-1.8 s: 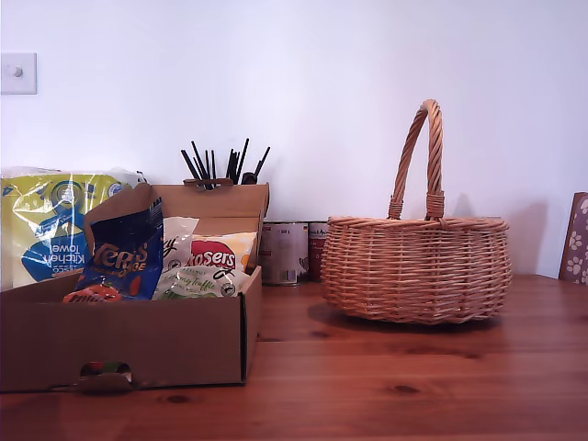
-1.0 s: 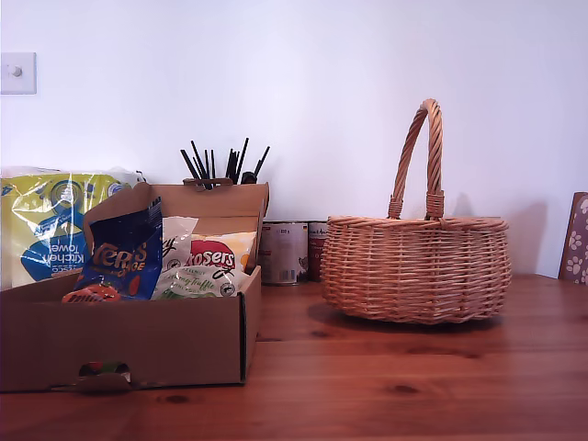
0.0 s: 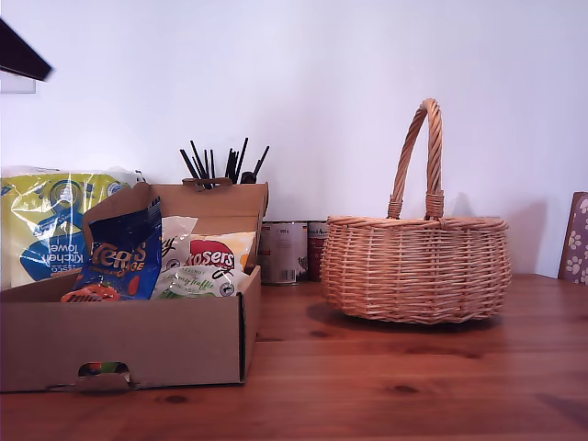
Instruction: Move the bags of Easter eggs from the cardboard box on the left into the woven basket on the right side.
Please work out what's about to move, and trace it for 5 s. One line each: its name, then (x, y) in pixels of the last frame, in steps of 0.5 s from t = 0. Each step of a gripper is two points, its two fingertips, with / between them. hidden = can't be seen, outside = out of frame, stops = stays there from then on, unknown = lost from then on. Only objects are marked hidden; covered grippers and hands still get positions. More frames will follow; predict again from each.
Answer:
blue Terry's mini eggs bag: (114, 278) (114, 278) (114, 278) (113, 281) (112, 283) (110, 276) (152, 153) (301, 66) (362, 132) (400, 160) (391, 192)
left gripper: (46, 77)/(51, 70) (116, 123)/(122, 112) (119, 233)/(135, 223) (114, 268)/(129, 257) (108, 304)/(123, 291) (109, 297)/(118, 287) (156, 164)/(162, 158) (300, 74)/(302, 67) (360, 136)/(361, 130) (398, 159)/(399, 153) (393, 201)/(395, 196)
right gripper: outside (576, 43)/(582, 54) (576, 47)/(582, 58) (576, 47)/(582, 58) (576, 47)/(582, 58) (576, 47)/(582, 58) (576, 47)/(582, 58) (576, 47)/(582, 58) (576, 47)/(582, 58) (571, 62)/(580, 72) (571, 62)/(580, 72)

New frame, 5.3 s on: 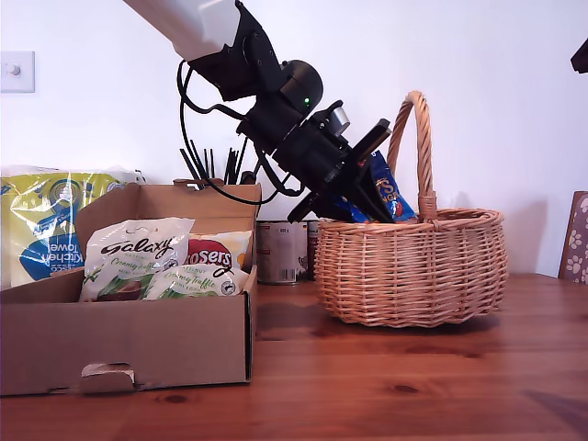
blue Terry's mini eggs bag: (386, 211) (384, 228) (382, 245) (384, 255) (390, 255) (402, 254) (407, 254) (408, 254) (408, 254) (408, 254) hidden
white Galaxy eggs bag: (196, 301) (196, 301) (196, 301) (200, 301) (210, 299) (226, 296) stops
white Galaxy eggs bag: (134, 275) (134, 275) (134, 275) (139, 274) (153, 273) (169, 271) stops
Maltesers mini bunnies bag: (206, 274) (206, 274) (206, 274) (209, 274) (219, 273) (232, 272) stops
woven wicker basket: (411, 247) (411, 247) (412, 248) (416, 248) (424, 248) (436, 247) (442, 247) (443, 247) (443, 247) (453, 238) (467, 228)
open cardboard box: (139, 300) (139, 300) (139, 300) (142, 299) (151, 297) (165, 294) stops
left gripper: (390, 227)/(393, 221) (376, 196)/(384, 191) (362, 165)/(375, 161) (343, 139)/(356, 135) (317, 120)/(322, 117) (315, 101)/(320, 98) (333, 123)/(338, 119) (300, 124)/(306, 119) (246, 120)/(251, 112) (205, 117)/(210, 108) (205, 111)/(211, 101)
right gripper: (571, 62)/(580, 72) (571, 62)/(580, 72) (571, 62)/(580, 72) (542, 63)/(552, 73) (467, 68)/(483, 75) (439, 92)/(469, 101) (437, 97)/(469, 104) (437, 92)/(471, 99) (431, 108)/(461, 113) (430, 121)/(447, 125) (440, 99)/(451, 102)

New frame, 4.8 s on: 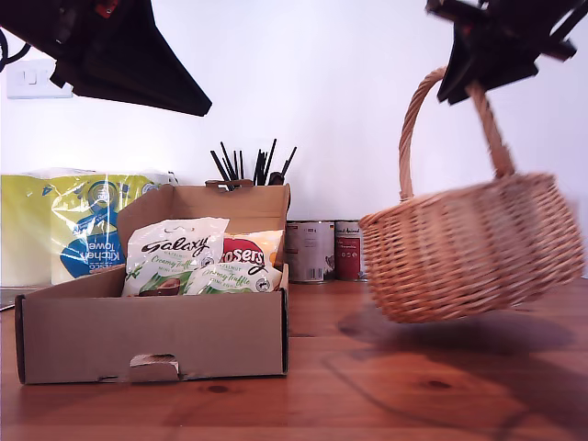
white Galaxy eggs bag: (230, 299) (230, 299) (230, 299) (230, 299) (230, 299) (230, 299) (230, 299) (230, 299) (229, 303) (225, 300) (218, 272)
white Galaxy eggs bag: (172, 271) (172, 271) (172, 271) (172, 271) (172, 271) (172, 271) (172, 271) (172, 271) (175, 283) (179, 290) (181, 289)
woven wicker basket: (469, 224) (462, 235) (460, 247) (476, 259) stops
left gripper: (204, 114)/(210, 104) (207, 106)/(213, 96) (210, 100)/(215, 90) (210, 99)/(216, 89) (205, 98)/(210, 88) (177, 90)/(181, 81) (173, 162)/(177, 154) (203, 237)/(208, 230) (225, 283)/(231, 275) (236, 300)/(242, 291) (235, 270)/(240, 265)
right gripper: (440, 98)/(451, 102) (440, 99)/(451, 102) (445, 103)/(460, 106) (468, 108)/(498, 112) (477, 74)/(515, 78) outside outside outside outside outside outside

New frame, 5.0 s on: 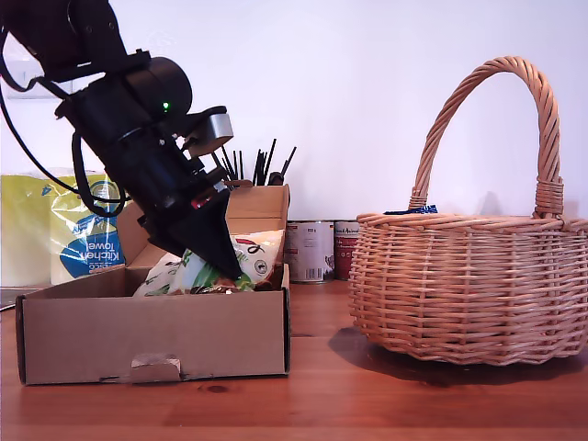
white Galaxy eggs bag: (218, 279) (217, 208) (374, 103) (457, 145) (503, 201) (481, 220) hidden hidden hidden hidden hidden
left gripper: (235, 278)/(241, 273) (232, 195)/(237, 189) (372, 82)/(375, 75) (454, 124)/(456, 118) (505, 183)/(508, 177) (471, 198)/(474, 192) (414, 186)/(417, 181) (356, 174)/(360, 170) (259, 192)/(264, 187) (201, 176)/(206, 171) (172, 176)/(176, 171)

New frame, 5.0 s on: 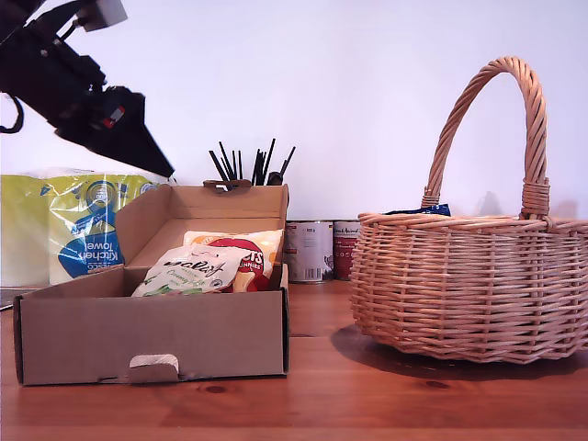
white Galaxy eggs bag: (181, 289) (181, 289) (181, 289) (181, 290) (188, 298) (186, 302) (185, 279) (195, 195) (352, 144) (431, 178) (451, 208)
left gripper: (169, 176)/(174, 171) (176, 211)/(182, 206) (177, 254)/(183, 249) (175, 273)/(181, 268) (196, 294)/(203, 287) (198, 307)/(205, 299) (193, 284)/(200, 277) (204, 190)/(209, 185) (351, 138)/(354, 132) (422, 170)/(426, 164) (434, 208)/(441, 202)

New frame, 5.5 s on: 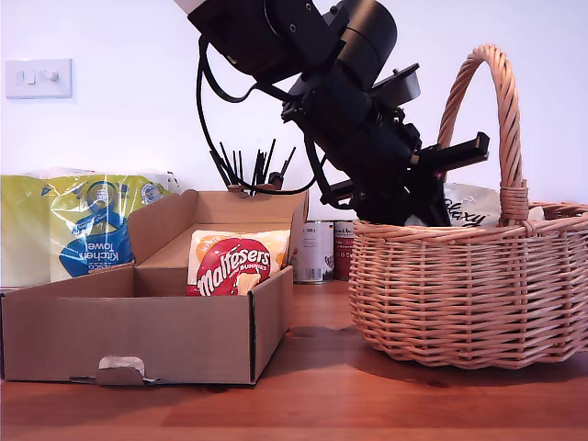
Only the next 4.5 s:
Maltesers mini bunnies bag: (235, 274) (235, 274) (235, 274) (235, 274) (235, 274) (235, 274) (234, 273) (249, 269) (267, 265) (276, 262)
open cardboard box: (164, 298) (164, 298) (164, 298) (164, 298) (164, 298) (164, 298) (164, 298) (179, 305) (198, 314) (209, 320)
left gripper: (439, 242)/(451, 235) (431, 174)/(462, 166) (367, 204)/(375, 201) (263, 166)/(268, 162) (214, 173)/(219, 168) (211, 225)/(216, 219) (209, 249)/(214, 243) (228, 248)/(223, 247) (254, 243)/(235, 249) (280, 240)/(235, 245)

